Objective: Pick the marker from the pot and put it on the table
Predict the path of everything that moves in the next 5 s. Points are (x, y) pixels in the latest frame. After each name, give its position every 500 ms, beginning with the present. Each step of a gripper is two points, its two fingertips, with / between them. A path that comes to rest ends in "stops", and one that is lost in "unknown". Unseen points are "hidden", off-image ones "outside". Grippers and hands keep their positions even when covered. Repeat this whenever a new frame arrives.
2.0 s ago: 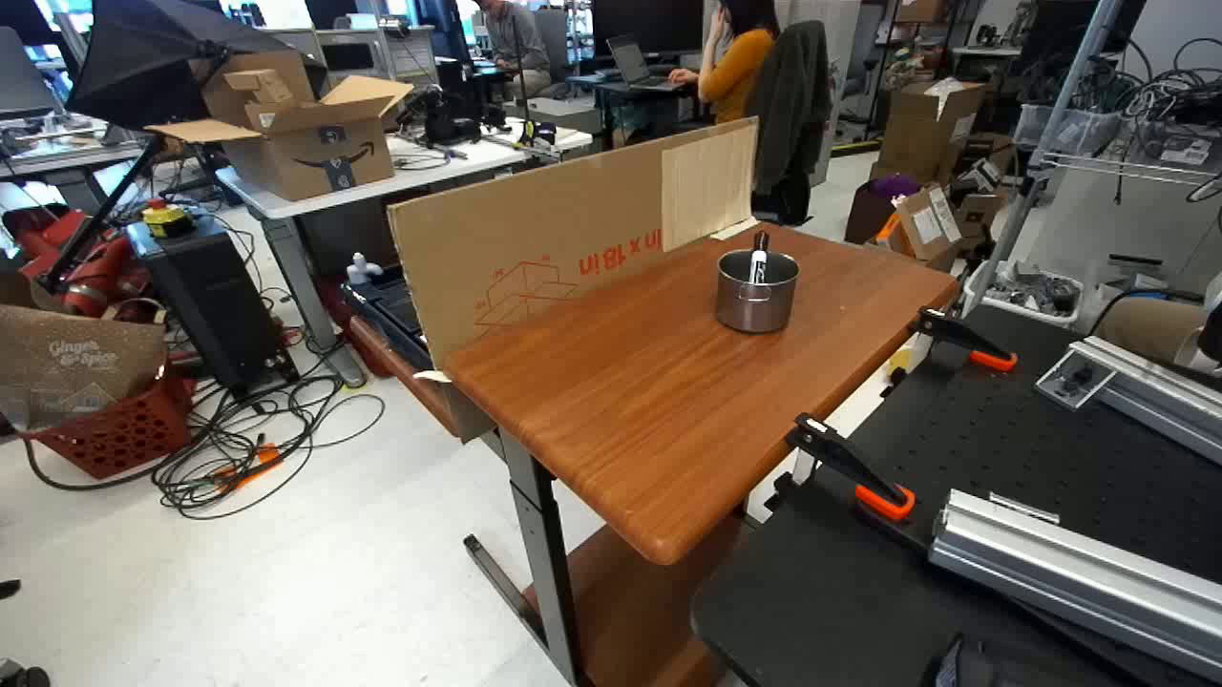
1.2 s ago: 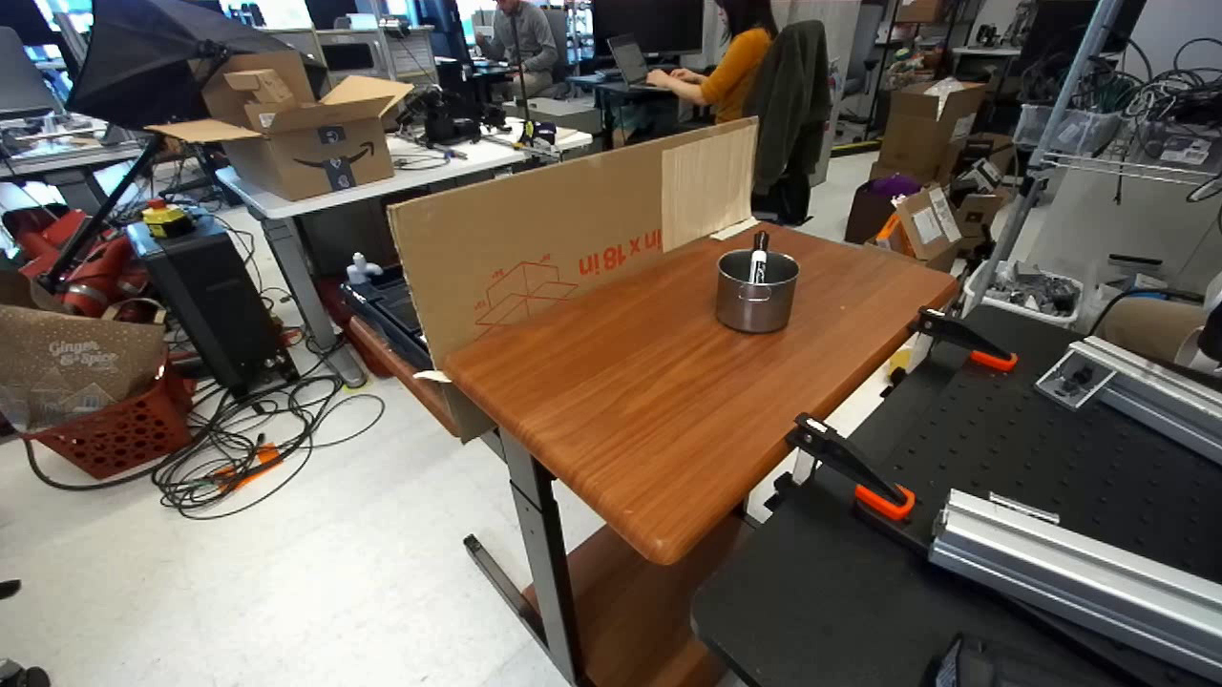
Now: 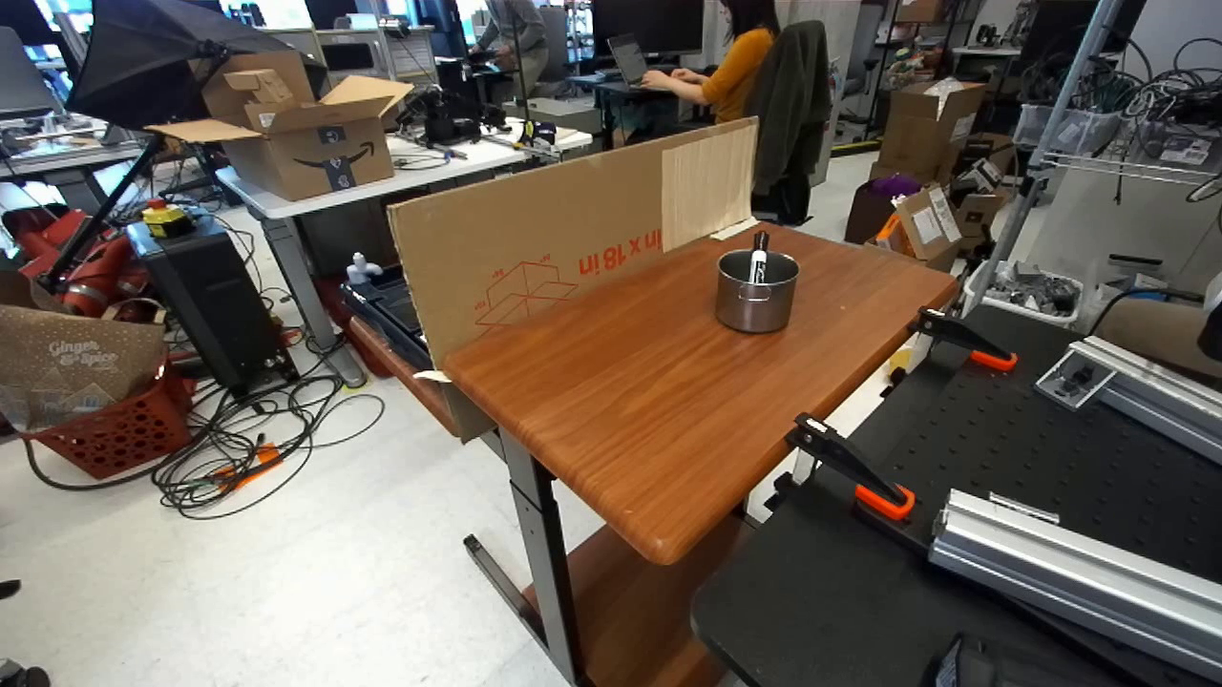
gripper: outside outside outside outside (923, 34)/(869, 8) (831, 114)/(758, 87) (801, 164)/(727, 145) (806, 208)/(732, 199) (799, 222)/(727, 218) (797, 236)/(726, 235) (782, 248)/(734, 247)

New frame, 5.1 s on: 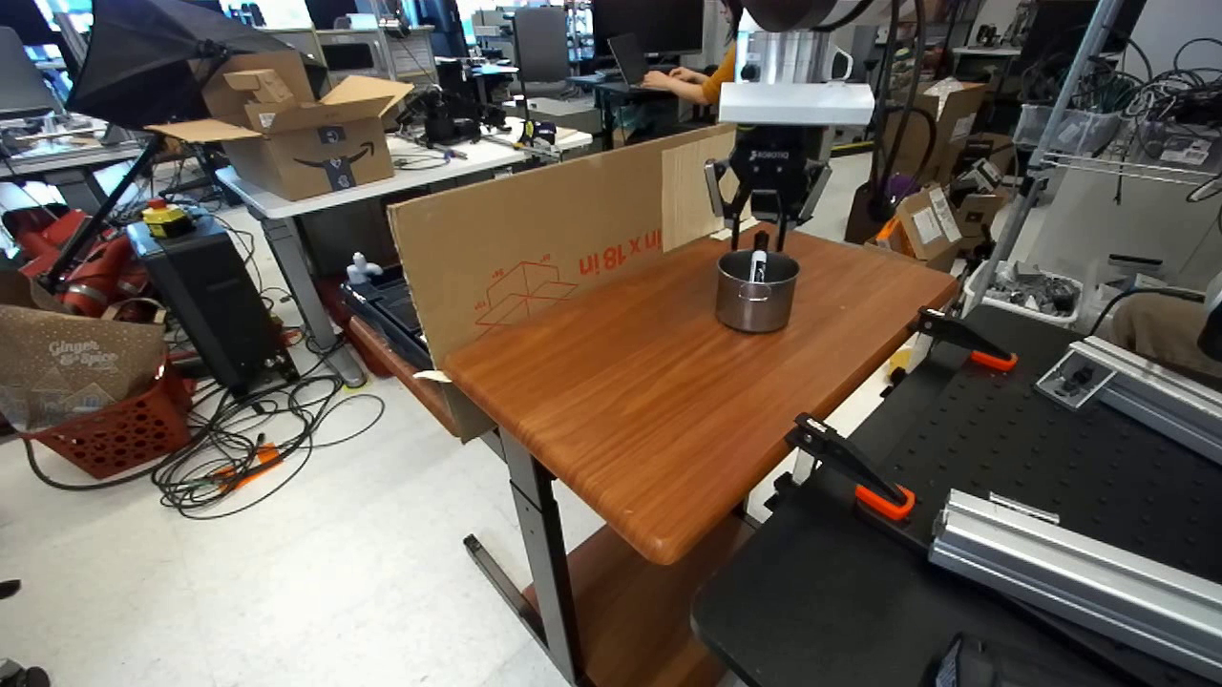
white marker with black cap: (758, 269) (754, 271) (756, 250) (808, 211) (836, 200) (803, 220) (791, 252) (783, 262) stops
gripper: (778, 248)/(737, 247) (762, 247)/(748, 247) (765, 223)/(750, 223) (812, 177)/(797, 176) (838, 171)/(825, 170) (805, 192)/(793, 191) (789, 230)/(777, 231) (775, 255)/(763, 256) (780, 249)/(752, 252) (795, 241)/(739, 246) (804, 223)/(747, 228)

